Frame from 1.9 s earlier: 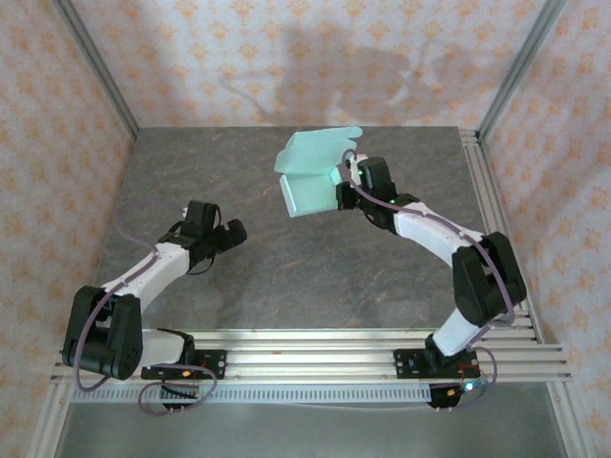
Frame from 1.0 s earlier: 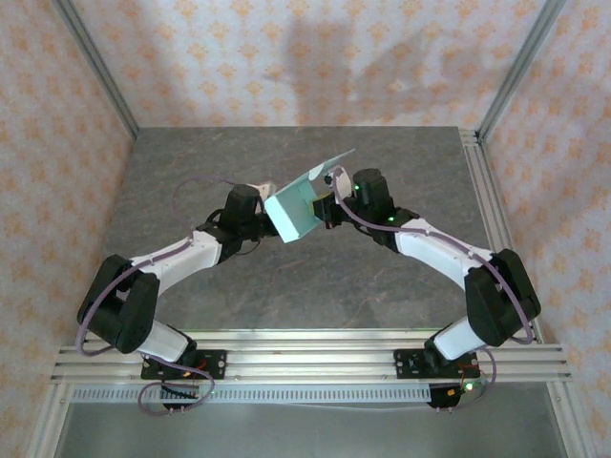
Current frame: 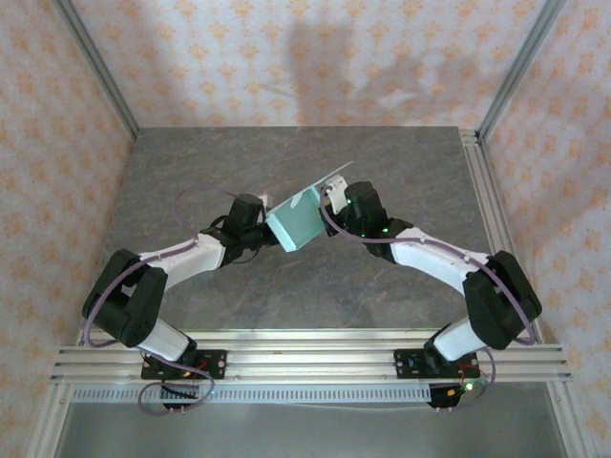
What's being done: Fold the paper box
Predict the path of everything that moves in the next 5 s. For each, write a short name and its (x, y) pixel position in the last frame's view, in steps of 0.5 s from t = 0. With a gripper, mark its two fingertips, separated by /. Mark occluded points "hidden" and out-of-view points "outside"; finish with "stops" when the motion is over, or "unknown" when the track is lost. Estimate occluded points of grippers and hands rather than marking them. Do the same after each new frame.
mint green paper box: (299, 215) (310, 215) (322, 213) (335, 211) (337, 211) (337, 211) (337, 211) (338, 210) (334, 214) (325, 223) (322, 237)
robot's left gripper: (275, 233)/(297, 227) (240, 239)/(264, 228) (228, 237)/(255, 226) (225, 237)/(253, 227) (234, 237)/(263, 228) (266, 188)/(290, 195) (297, 173)/(312, 188) (308, 190)/(311, 194) (302, 200)/(303, 201) (293, 213)/(294, 213) (291, 220)/(291, 220)
robot's right gripper: (322, 207)/(323, 206) (340, 216)/(341, 216) (358, 229)/(359, 229) (355, 228)/(366, 226) (355, 220)/(368, 220) (366, 204)/(384, 204) (364, 204)/(382, 204) (364, 207)/(382, 206) (362, 207)/(380, 203) (355, 193)/(371, 179) (357, 203)/(361, 187)

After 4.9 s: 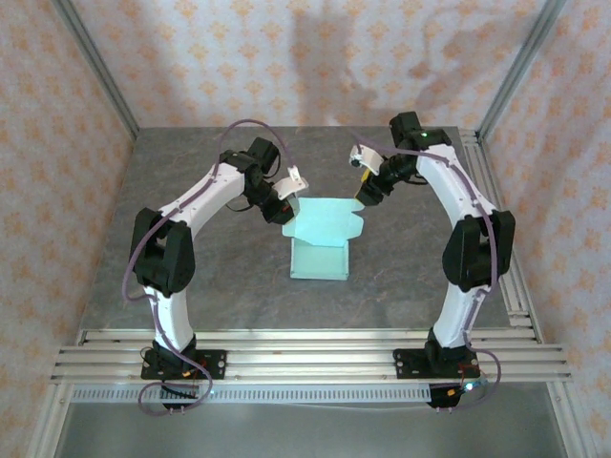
robot's right gripper: (357, 199)/(363, 183) (356, 219)/(358, 205) (358, 220)/(362, 204) (358, 223)/(360, 215) (358, 218)/(358, 218) (357, 217)/(358, 216) (364, 214)/(368, 200) (360, 207)/(363, 191) (357, 207)/(358, 201) (357, 209)/(357, 205) (356, 206)/(356, 206)

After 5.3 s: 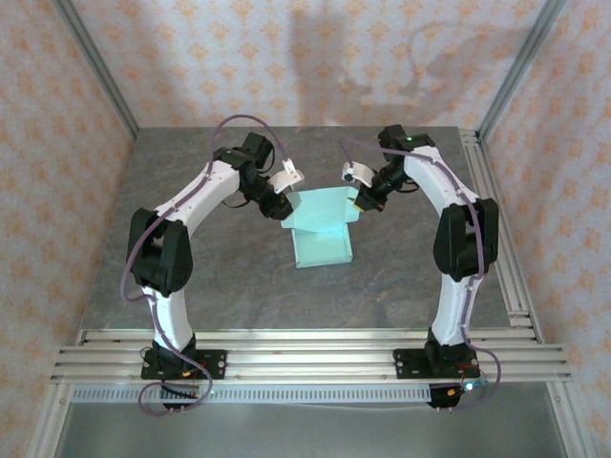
mint green paper box: (321, 225) (322, 221) (323, 215) (322, 203) (322, 191) (326, 186) (327, 190) (329, 193) (332, 193) stops
robot's left gripper: (288, 211)/(291, 215) (286, 212)/(287, 212) (287, 205)/(287, 205) (293, 184)/(293, 184) (297, 177)/(297, 177) (301, 171)/(301, 171) (303, 178)/(303, 178) (306, 188)/(306, 188) (307, 197)/(307, 197) (309, 198)/(309, 198) (303, 201)/(315, 202)
robot's right gripper: (355, 207)/(355, 207) (356, 203)/(356, 203) (356, 198)/(356, 198) (355, 185)/(355, 185) (351, 185)/(351, 185) (353, 177)/(353, 177) (353, 181)/(353, 181) (354, 191)/(354, 191) (348, 194)/(356, 194) (341, 197)/(368, 196) (364, 160)/(387, 168)

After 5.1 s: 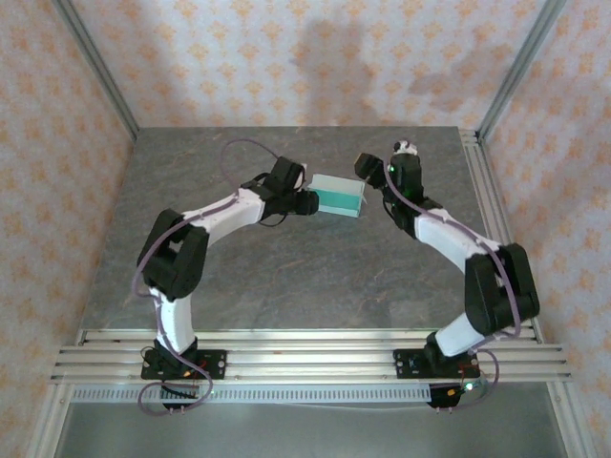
mint green paper box: (336, 196) (336, 196) (331, 199) (327, 201) (324, 204) (324, 205) (323, 204) (320, 201) (319, 200) (319, 200) (324, 184)
robot's left gripper: (300, 202)/(314, 203) (278, 193)/(305, 192) (260, 191)/(288, 181) (285, 201)/(302, 194) (293, 204)/(300, 201) (296, 204)/(300, 203) (296, 205)/(297, 204) (293, 205)/(295, 204) (292, 205)/(294, 204) (287, 208)/(294, 204) (266, 191)/(293, 191)
robot's right gripper: (363, 159)/(384, 168) (353, 179)/(368, 188) (346, 186)/(355, 188) (340, 187)/(349, 190) (340, 193)/(351, 196) (350, 185)/(367, 192) (349, 184)/(366, 194) (341, 180)/(355, 192) (336, 189)/(344, 197) (336, 189)/(342, 195) (343, 176)/(348, 183)

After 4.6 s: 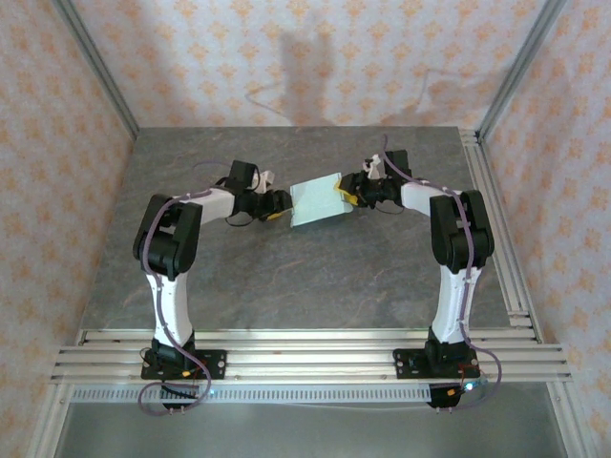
mint green paper box: (319, 199) (326, 180) (336, 168) (339, 173) (340, 178) (341, 178) (341, 179) (331, 198) (320, 220) (317, 239) (316, 243)
robot's left gripper: (281, 211)/(293, 205) (271, 184)/(300, 190) (285, 181)/(309, 207) (297, 175)/(311, 198) (300, 172)/(312, 191) (305, 176)/(313, 189) (308, 180)/(312, 189) (301, 187)/(306, 197) (290, 222)/(295, 233) (285, 242)/(290, 253) (286, 243)/(290, 254)
robot's right gripper: (336, 188)/(342, 195) (345, 172)/(350, 179) (357, 161)/(361, 170) (362, 168)/(365, 177) (362, 173)/(364, 182) (363, 172)/(365, 182) (362, 170)/(365, 183) (375, 158)/(382, 177) (382, 175)/(402, 180) (363, 214)/(377, 207) (346, 224)/(352, 220)

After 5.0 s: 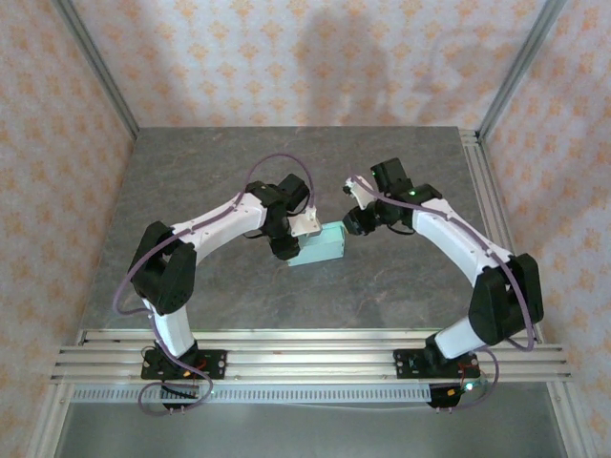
robot's right gripper: (346, 224)/(352, 220) (344, 223)/(349, 220) (345, 224)/(346, 223) (346, 220)/(346, 220) (350, 219)/(350, 219) (353, 215)/(366, 211) (347, 217)/(354, 213) (347, 219)/(352, 216) stops

